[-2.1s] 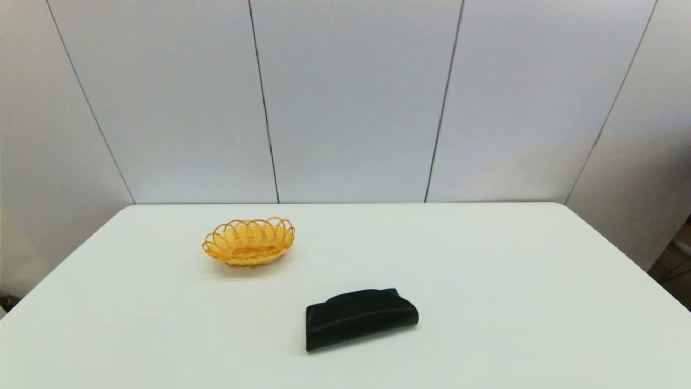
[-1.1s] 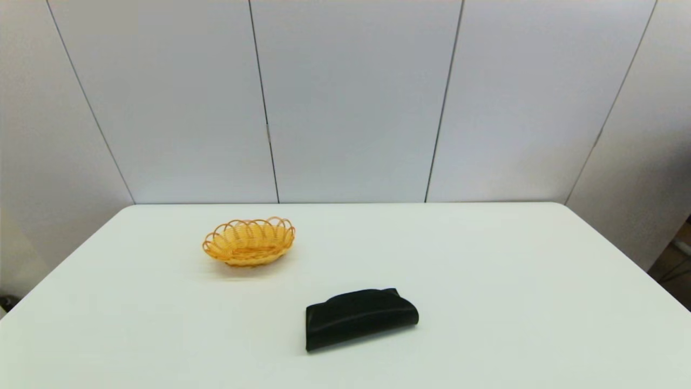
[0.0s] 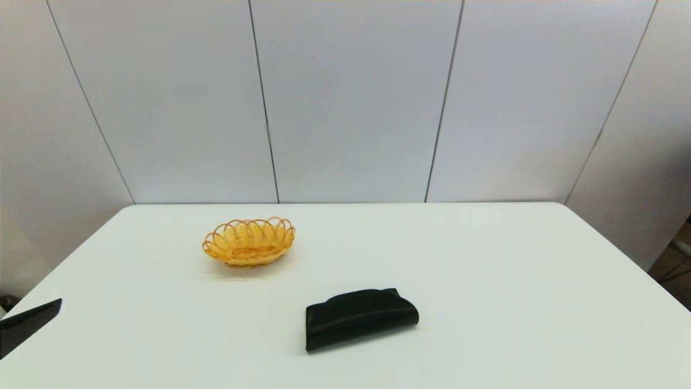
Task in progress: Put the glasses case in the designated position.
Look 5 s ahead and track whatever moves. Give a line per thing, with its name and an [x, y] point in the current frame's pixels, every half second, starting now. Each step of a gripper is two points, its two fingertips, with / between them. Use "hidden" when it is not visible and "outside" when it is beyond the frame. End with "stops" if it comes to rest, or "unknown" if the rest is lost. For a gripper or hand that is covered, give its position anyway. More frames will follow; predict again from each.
robot's left gripper: outside/[60, 305] [24, 247]/[72, 303] [104, 222]/[126, 273] [150, 214]/[162, 258] [208, 218]/[233, 248] [250, 232]/[277, 261] [264, 246]/[277, 284] [285, 261]/[299, 301] [313, 279]/[334, 324] [331, 278]/[356, 320] [332, 290]/[355, 331]

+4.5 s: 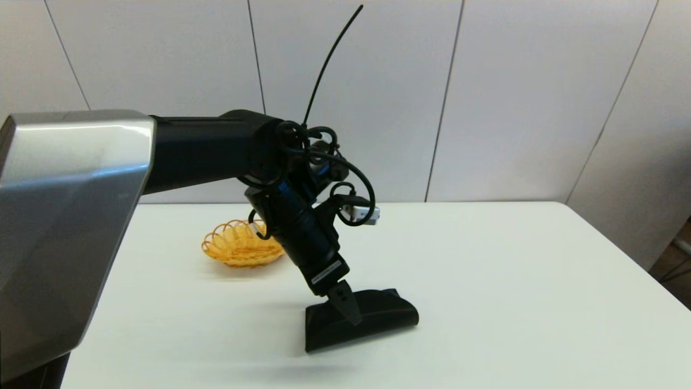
black glasses case: [360, 318] [360, 318] [360, 318] [359, 318] [359, 319] [358, 314] [350, 294] [326, 250] [275, 202] [231, 178] [198, 182]
robot's left gripper: [331, 277]/[356, 320] [332, 289]/[355, 330] [332, 297]/[356, 336] [333, 301]/[353, 334] [337, 308]/[348, 326] [336, 300]/[347, 319] [327, 285]/[338, 302] [308, 244]/[316, 254] [255, 195]/[262, 199] [209, 169]/[218, 172] [183, 179]/[193, 181]

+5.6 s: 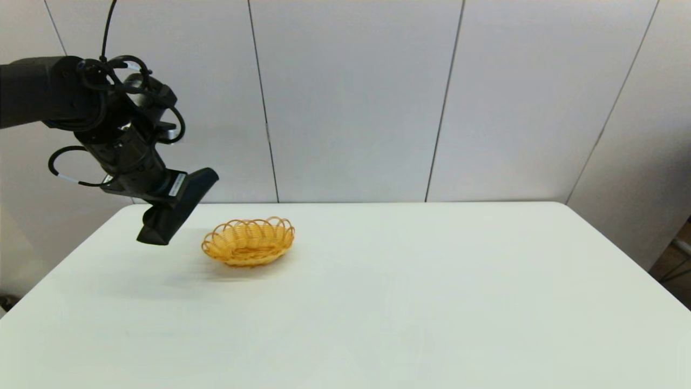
black glasses case: [176, 206] [173, 208] [173, 214] [166, 254] stops
robot's left gripper: [160, 203]/[170, 205] [158, 205]/[167, 207] [158, 206]/[166, 207] [147, 203]/[181, 210] [138, 196]/[183, 203] [70, 146]/[129, 158] outside/[15, 137] outside outside outside outside

